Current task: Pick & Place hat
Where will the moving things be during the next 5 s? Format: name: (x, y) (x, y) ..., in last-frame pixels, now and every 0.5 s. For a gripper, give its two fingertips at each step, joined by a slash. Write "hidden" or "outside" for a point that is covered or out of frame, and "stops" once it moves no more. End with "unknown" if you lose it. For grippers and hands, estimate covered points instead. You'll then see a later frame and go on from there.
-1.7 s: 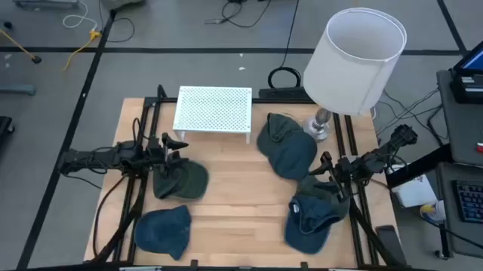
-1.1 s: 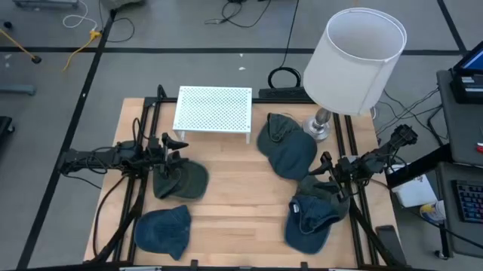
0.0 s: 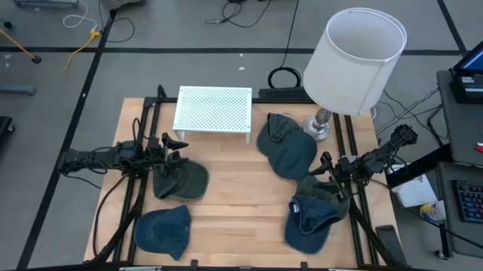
robot's right gripper: (311, 188)/(307, 178) (311, 188)/(307, 178) (309, 182)/(306, 172) (300, 172)/(301, 161) (290, 170)/(294, 159) (290, 199)/(292, 185) (311, 236)/(306, 223) (331, 246)/(323, 236) (339, 239)/(329, 231) (334, 240)/(325, 232) (328, 248)/(320, 240)

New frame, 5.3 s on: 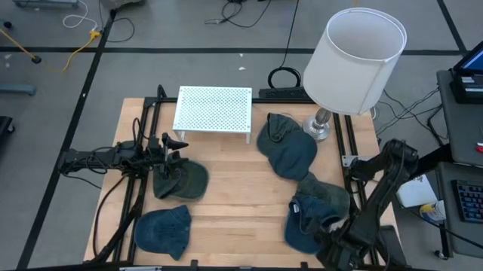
blue baseball cap: (310, 224) (310, 224) (310, 223) (307, 222) (304, 225) (296, 223) (286, 214) (276, 204) (266, 194) (261, 199) (256, 204)
robot's left gripper: (189, 146)/(189, 160) (189, 145)/(189, 160) (189, 145)/(189, 160) (189, 145)/(189, 160) (189, 145)/(189, 160) (189, 145)/(189, 160) (189, 145)/(189, 160) (189, 145)/(189, 160) (186, 147)/(182, 161) (184, 145)/(177, 162) (207, 156)/(199, 176)
robot's right gripper: (330, 251)/(321, 244) (329, 247)/(321, 240) (325, 242)/(320, 237) (319, 239)/(319, 238) (321, 239)/(321, 239) (315, 235)/(315, 235) (298, 218)/(298, 218) (287, 201)/(287, 200) (278, 196)/(278, 196) (275, 197)/(274, 197) (280, 205)/(280, 204)

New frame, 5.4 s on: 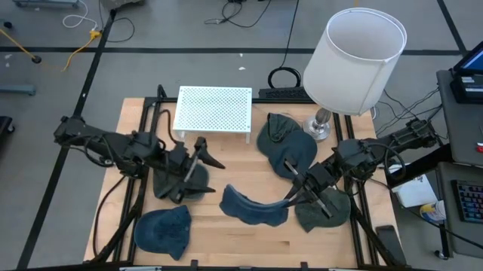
blue baseball cap: (253, 209) (253, 210) (252, 212) (252, 213) (247, 209) (240, 191) (221, 161) (210, 138) (224, 139) (236, 142) (241, 147)
robot's left gripper: (226, 169)/(216, 192) (241, 185)/(229, 208) (232, 195)/(224, 205) (230, 198)/(225, 204) (226, 197)/(226, 198) (208, 179)/(207, 179) (177, 158)/(176, 159) (161, 156)/(161, 157) (180, 169)/(180, 170) (193, 168)/(193, 169) (202, 169)/(202, 173)
robot's right gripper: (282, 207)/(282, 206) (283, 207)/(282, 206) (284, 208)/(283, 207) (283, 207)/(283, 207) (276, 198)/(274, 194) (276, 194)/(273, 186) (277, 194)/(276, 184) (266, 187)/(264, 167) (259, 165)/(257, 151) (261, 166)/(258, 155) (270, 172)/(270, 171)

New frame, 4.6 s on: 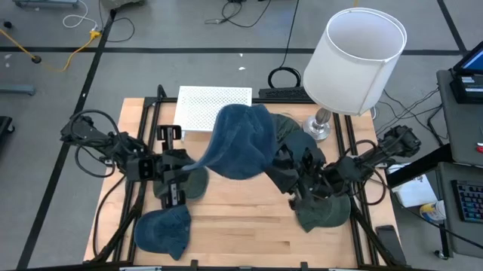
blue baseball cap: (239, 142) (242, 149) (245, 159) (248, 170) (254, 183) (255, 186) (251, 178) (227, 141) (211, 109) (234, 125) (250, 130)
robot's left gripper: (194, 167)/(195, 168) (204, 168)/(203, 174) (219, 152)/(218, 158) (226, 162)/(223, 164) (233, 175)/(228, 176) (229, 179)/(229, 179) (222, 171)/(222, 171) (196, 137)/(196, 137) (178, 120)/(177, 120) (202, 132)/(202, 132) (220, 136)/(220, 136)
robot's right gripper: (263, 167)/(261, 161) (275, 169)/(274, 168) (273, 178)/(272, 177) (275, 191)/(274, 190) (279, 194)/(278, 193) (278, 192)/(276, 188) (285, 176)/(286, 169) (279, 170)/(281, 165) (241, 171)/(244, 163) (238, 173)/(243, 156) (246, 167)/(249, 154)

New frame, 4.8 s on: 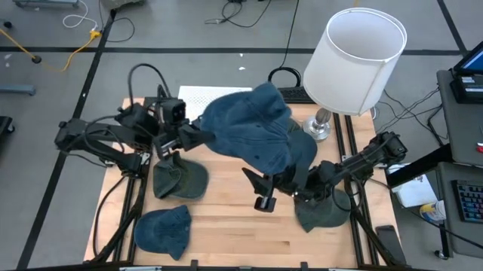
blue baseball cap: (248, 128) (254, 134) (253, 140) (252, 147) (229, 156) (218, 164) (214, 175) (215, 179) (216, 184) stops
robot's left gripper: (215, 135)/(215, 136) (220, 138)/(219, 139) (193, 138)/(188, 149) (187, 126)/(183, 148) (195, 129)/(192, 150) (191, 132)/(186, 152) (200, 146)/(192, 164) (211, 161)/(199, 178) (215, 165)/(203, 182) (213, 170)/(201, 185) (201, 172)/(189, 186)
robot's right gripper: (245, 168)/(250, 152) (250, 164)/(250, 164) (272, 162)/(272, 161) (254, 166)/(254, 166) (234, 172)/(234, 172) (222, 187)/(222, 186) (221, 194)/(221, 194) (227, 204)/(227, 203) stops

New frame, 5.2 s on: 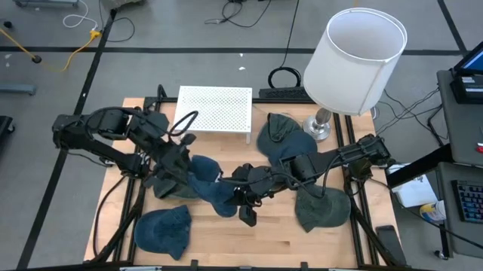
blue baseball cap: (211, 185) (208, 188) (201, 177) (189, 152) (187, 114) (197, 102) (206, 89) (218, 94) (230, 102) (241, 109) (240, 108)
robot's left gripper: (196, 176)/(188, 185) (190, 180)/(189, 182) (189, 170)/(188, 171) (187, 144)/(186, 145) (187, 109)/(187, 109) (187, 79)/(188, 81) (200, 71)/(201, 72) (212, 64)/(213, 63) (224, 80)/(225, 80) (228, 92)/(229, 92) (221, 91)/(222, 91)
robot's right gripper: (227, 202)/(227, 202) (226, 202)/(226, 201) (236, 219)/(236, 209) (232, 204)/(232, 193) (226, 155)/(228, 145) (240, 109)/(247, 102) (249, 98)/(256, 91) (254, 104)/(261, 96) (260, 111)/(267, 102) stops

